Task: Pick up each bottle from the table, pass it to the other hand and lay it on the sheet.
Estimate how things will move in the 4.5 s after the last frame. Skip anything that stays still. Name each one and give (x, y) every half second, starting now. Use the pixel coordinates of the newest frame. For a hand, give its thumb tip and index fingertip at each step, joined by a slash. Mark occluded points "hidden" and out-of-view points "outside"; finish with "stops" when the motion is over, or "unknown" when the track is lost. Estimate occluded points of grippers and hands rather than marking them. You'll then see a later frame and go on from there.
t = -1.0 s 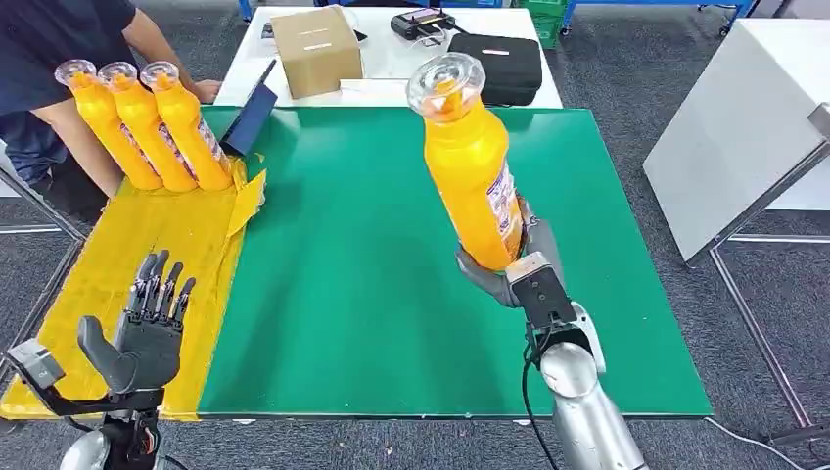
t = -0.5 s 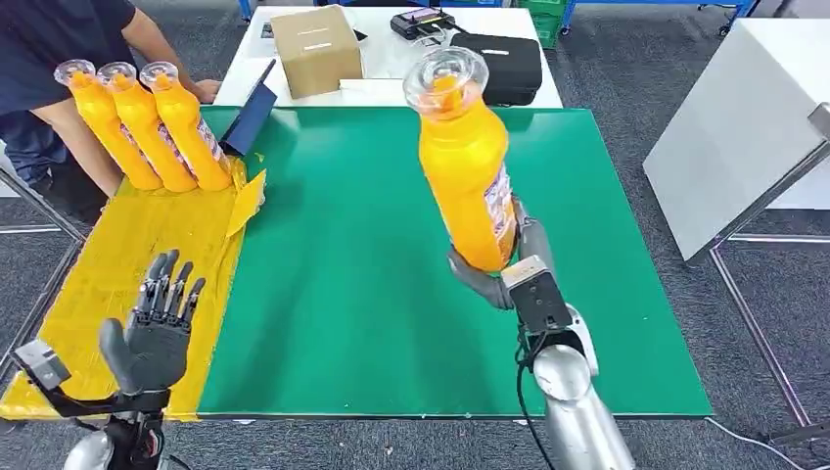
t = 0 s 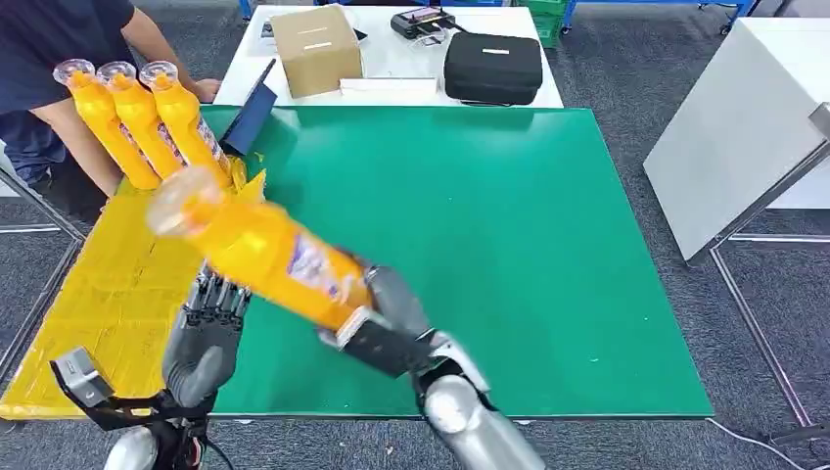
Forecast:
orange juice bottle: (266, 253) (188, 328) (186, 330) (183, 332) (182, 336) (184, 342) (196, 338) (210, 322) (207, 313) (207, 309)
left robot hand: (215, 349)/(205, 267) (253, 369)/(224, 257) (253, 368)/(220, 272) (253, 368)/(215, 286) (239, 367)/(210, 299) (206, 366)/(202, 308) (194, 358)/(207, 307) (213, 345)/(222, 286) (220, 341)/(218, 273) (218, 340)/(214, 278)
right robot hand: (322, 332)/(324, 253) (270, 387)/(263, 304) (268, 388)/(260, 304) (266, 389)/(257, 304) (292, 384)/(287, 295) (361, 370)/(366, 274) (400, 353)/(410, 251) (395, 338)/(403, 234) (392, 336)/(399, 232) (390, 335)/(397, 231)
human hand: (219, 82)/(215, 96) (219, 82)/(215, 96) (219, 82)/(215, 96) (219, 82)/(215, 96) (219, 82)/(215, 96) (219, 83)/(215, 97) (222, 85)/(218, 99) (228, 91)/(223, 105) (232, 96)/(227, 110) (235, 97)/(230, 112)

